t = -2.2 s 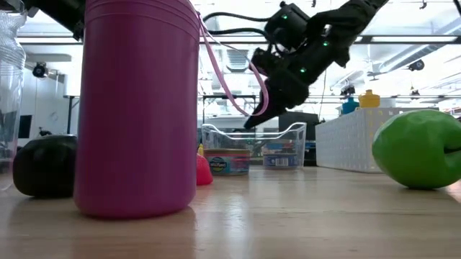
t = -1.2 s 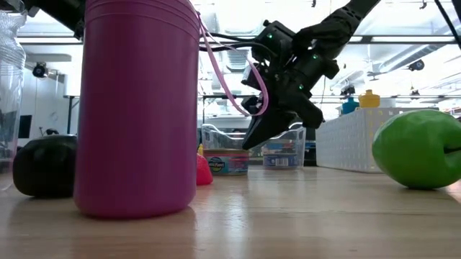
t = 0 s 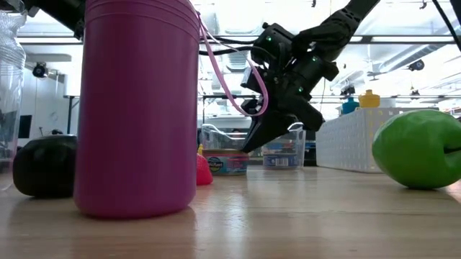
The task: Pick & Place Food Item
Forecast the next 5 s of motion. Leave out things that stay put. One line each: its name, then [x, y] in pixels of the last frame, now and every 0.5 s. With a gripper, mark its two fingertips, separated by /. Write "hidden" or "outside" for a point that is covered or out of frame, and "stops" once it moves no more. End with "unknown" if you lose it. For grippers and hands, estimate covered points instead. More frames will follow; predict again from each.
blue and pink tuna can: [225, 162] [225, 162] [225, 162] [228, 160] [243, 151] stops
robot's right gripper: [245, 150]/[245, 150] [240, 143]/[240, 143] [241, 149]/[241, 149] [242, 154]/[242, 154] [248, 160]/[248, 160] [251, 158]/[251, 158] [261, 138]/[261, 138] [278, 112]/[278, 112] [272, 101]/[270, 101] [274, 100]/[264, 99] [273, 99]/[262, 97]

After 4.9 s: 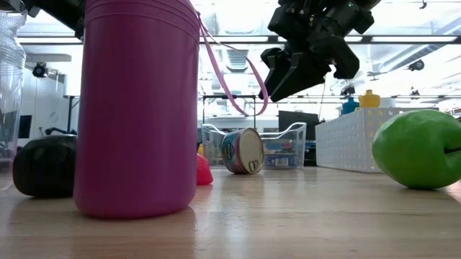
robot's right gripper: [273, 99]/[262, 97] [272, 99]/[263, 98] [273, 99]/[262, 97] [269, 96]/[259, 94] [250, 79]/[242, 76] [245, 93]/[230, 82] [254, 114]/[231, 100] [254, 129]/[229, 111] [260, 137]/[232, 119] [264, 132]/[238, 120] [261, 133]/[234, 120]

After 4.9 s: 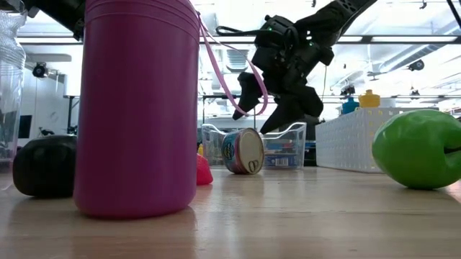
blue and pink tuna can: [243, 151] [245, 151] [246, 151] [246, 151] [246, 151] [245, 151] [245, 151] [246, 151] [246, 151] [249, 133] [253, 112]
robot's right gripper: [262, 131]/[236, 119] [261, 153]/[231, 142] [264, 162]/[232, 156] [263, 157]/[232, 151] [263, 156]/[231, 151] [248, 151]/[222, 146] [246, 153]/[222, 148] [247, 159]/[228, 153] [243, 159]/[234, 156] [241, 146]/[233, 144] [243, 109]/[235, 109]

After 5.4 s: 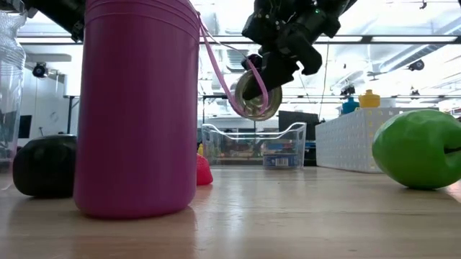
blue and pink tuna can: [256, 94] [248, 80] [241, 67] [243, 73] [245, 95] [236, 121] [238, 136] [240, 145] [241, 149] stops
robot's right gripper: [246, 96]/[240, 97] [247, 89]/[242, 91] [230, 65]/[230, 70] [234, 66]/[237, 73] [235, 103]/[239, 109] [225, 118]/[229, 124] [228, 134]/[233, 138] [229, 146]/[233, 150] [230, 147]/[235, 152] [228, 143]/[233, 148] [230, 143]/[236, 146]

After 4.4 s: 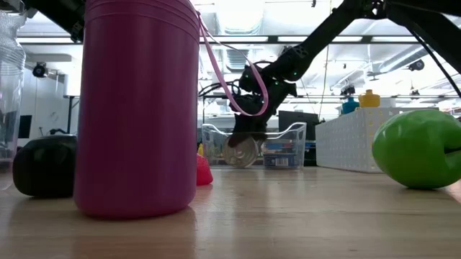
robot's right gripper: [229, 145]/[234, 150] [228, 141]/[233, 145] [230, 140]/[237, 143] [236, 140]/[244, 143] [234, 138]/[242, 144] [240, 144]/[249, 148] [241, 144]/[248, 148] [242, 145]/[250, 149] [242, 145]/[250, 149] [231, 138]/[245, 148] [228, 118]/[245, 130]

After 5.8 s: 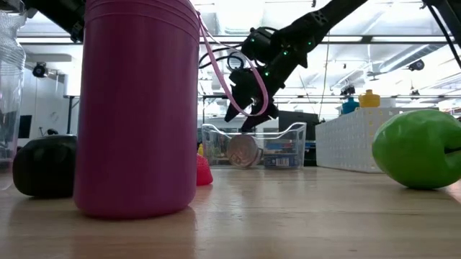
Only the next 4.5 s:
blue and pink tuna can: [244, 150] [244, 150] [247, 150] [249, 150] [245, 151] [241, 151] [239, 151] [237, 151] stops
robot's right gripper: [226, 119]/[241, 130] [227, 121]/[241, 132] [231, 124]/[246, 133] [232, 124]/[248, 132] [230, 122]/[245, 134] [225, 117]/[239, 132] [217, 109]/[230, 125] [217, 121]/[229, 137] [220, 123]/[235, 135] [219, 122]/[234, 133]

